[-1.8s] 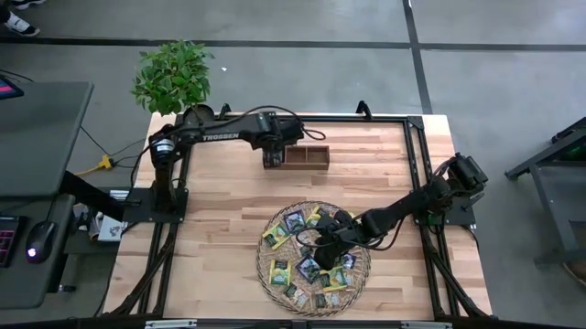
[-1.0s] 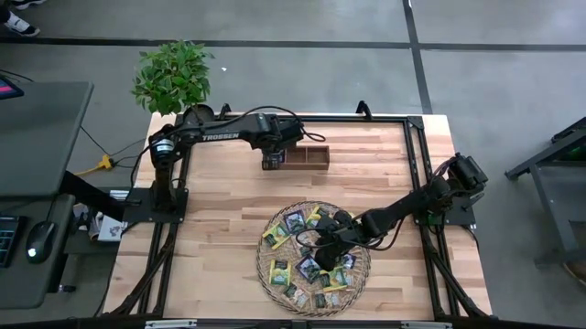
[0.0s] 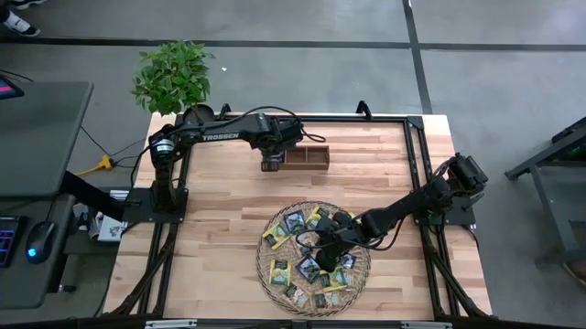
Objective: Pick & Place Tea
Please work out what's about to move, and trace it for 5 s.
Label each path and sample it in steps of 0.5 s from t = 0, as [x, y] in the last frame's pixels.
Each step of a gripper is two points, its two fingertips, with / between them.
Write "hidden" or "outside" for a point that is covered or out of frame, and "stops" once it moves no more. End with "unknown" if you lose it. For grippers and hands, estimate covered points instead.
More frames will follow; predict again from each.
robot's left gripper: [272, 145]/[272, 145] [271, 146]/[271, 146] [271, 145]/[271, 146] [272, 141]/[272, 146] [271, 144]/[272, 151] [274, 170]/[276, 176] [287, 210]/[289, 216] [303, 230]/[307, 236] [320, 242]/[324, 248] [326, 245]/[329, 250] [328, 250]/[331, 255]
robot's right gripper: [317, 246]/[317, 246] [317, 246]/[317, 246] [317, 246]/[317, 246] [317, 247]/[317, 247] [318, 248]/[318, 248] [324, 256]/[324, 256] [333, 266]/[333, 266] [357, 255]/[357, 255] [354, 260]/[354, 260] stops

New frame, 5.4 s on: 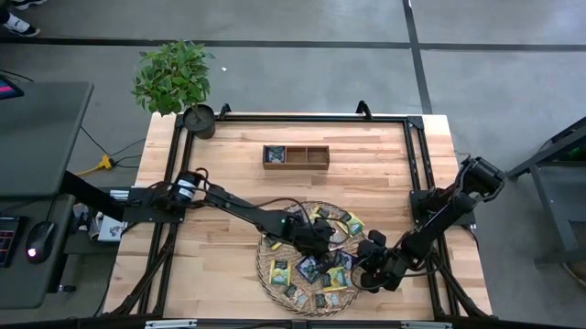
dark blue tea bag: [343, 260] [345, 261] [345, 261] [344, 261] [344, 261] [344, 260] [344, 260] [344, 260] [349, 259] [349, 247] [335, 226]
robot's left gripper: [328, 253]/[331, 257] [330, 253]/[334, 256] [332, 254]/[337, 257] [329, 253]/[334, 255] [331, 255]/[336, 257] [333, 259]/[338, 261] [335, 259]/[338, 259] [337, 258]/[337, 258] [344, 259]/[344, 259] [342, 248]/[342, 248] [319, 211]/[319, 211]

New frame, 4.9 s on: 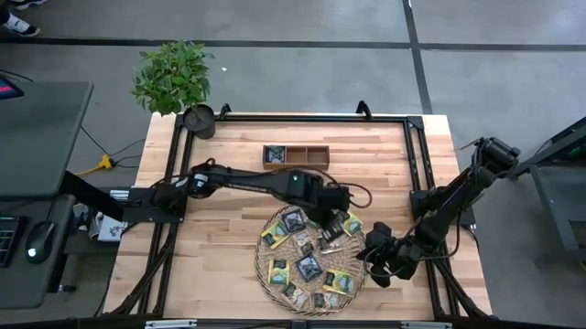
dark blue tea bag: [335, 226] hidden hidden hidden hidden [273, 155] [274, 154] [274, 153] [272, 153] stops
robot's left gripper: [329, 219]/[329, 219] [295, 180]/[295, 180] [288, 155]/[288, 155] [282, 143]/[282, 143] [269, 157]/[269, 157] [269, 153]/[269, 153] [265, 146]/[265, 146] [268, 146]/[268, 146] [264, 148]/[264, 148] [263, 147]/[263, 148] [263, 141]/[262, 150]
robot's right gripper: [357, 258]/[357, 258] [357, 256]/[357, 256] [356, 255]/[356, 255] [353, 248]/[353, 248] [350, 243]/[350, 243] [348, 243]/[348, 243] stops

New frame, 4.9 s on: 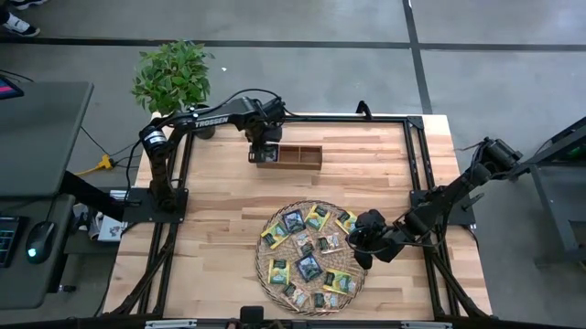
robot's left gripper: [263, 142]/[262, 150] [270, 135]/[271, 142] [283, 171]/[283, 171] [288, 204]/[288, 204] [294, 218]/[294, 218] [293, 214]/[293, 214] [292, 213]/[292, 213] [292, 209]/[292, 209] [293, 212]/[293, 212] stops
robot's right gripper: [346, 240]/[346, 240] [346, 240]/[346, 240] [346, 239]/[346, 239] [343, 240]/[343, 240] [341, 238]/[341, 238] [341, 236]/[341, 236] [340, 236]/[340, 236] [338, 238]/[338, 238] [322, 249]/[322, 249] [316, 236]/[316, 234] [316, 239]/[313, 227]

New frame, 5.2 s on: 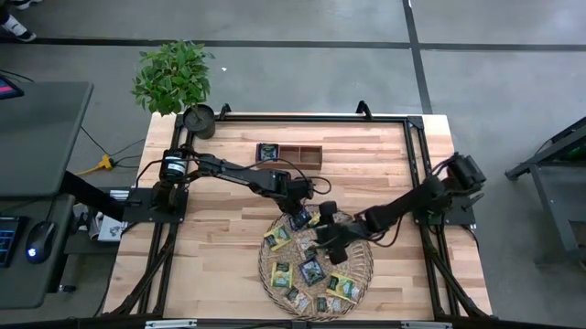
robot's left gripper: [294, 216]/[294, 216] [294, 216]/[294, 216] [294, 216]/[294, 216] [295, 217]/[295, 217] [296, 218]/[296, 218] [296, 218]/[296, 218] [296, 219]/[296, 219] [296, 219]/[296, 219] [297, 220]/[297, 220] [291, 211]/[291, 211] [284, 202]/[284, 202]
robot's right gripper: [314, 240]/[311, 228] [311, 232]/[310, 220] [309, 230]/[309, 219] [309, 237]/[308, 226] [308, 233]/[308, 222] [310, 232]/[310, 220] [311, 233]/[311, 225] [311, 231]/[311, 229] [308, 229]/[308, 229] stops

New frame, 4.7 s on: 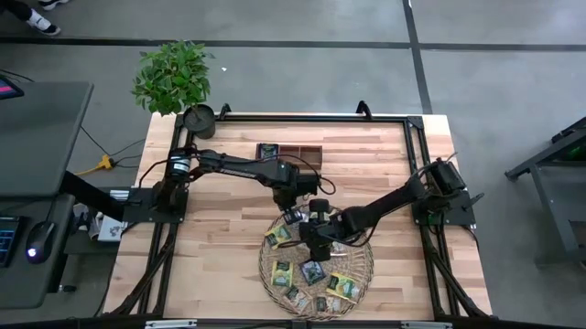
dark blue tea bag: [305, 228] [307, 228] [308, 230] [309, 239] stops
robot's left gripper: [286, 205]/[286, 205] [285, 204]/[285, 204] [293, 212]/[293, 212] [296, 216]/[296, 216] [301, 220]/[301, 220] [304, 222]/[303, 223] [311, 223]/[306, 229] [315, 228]/[309, 233] [321, 227]/[315, 232] [316, 226]/[310, 232] [317, 229]/[311, 234]
robot's right gripper: [306, 228]/[306, 228] [312, 225]/[312, 225] [314, 235]/[314, 235] [316, 242]/[316, 242] [316, 238]/[316, 238] [318, 240]/[318, 240] [319, 240]/[319, 240] [317, 234]/[317, 234] [319, 238]/[319, 238] stops

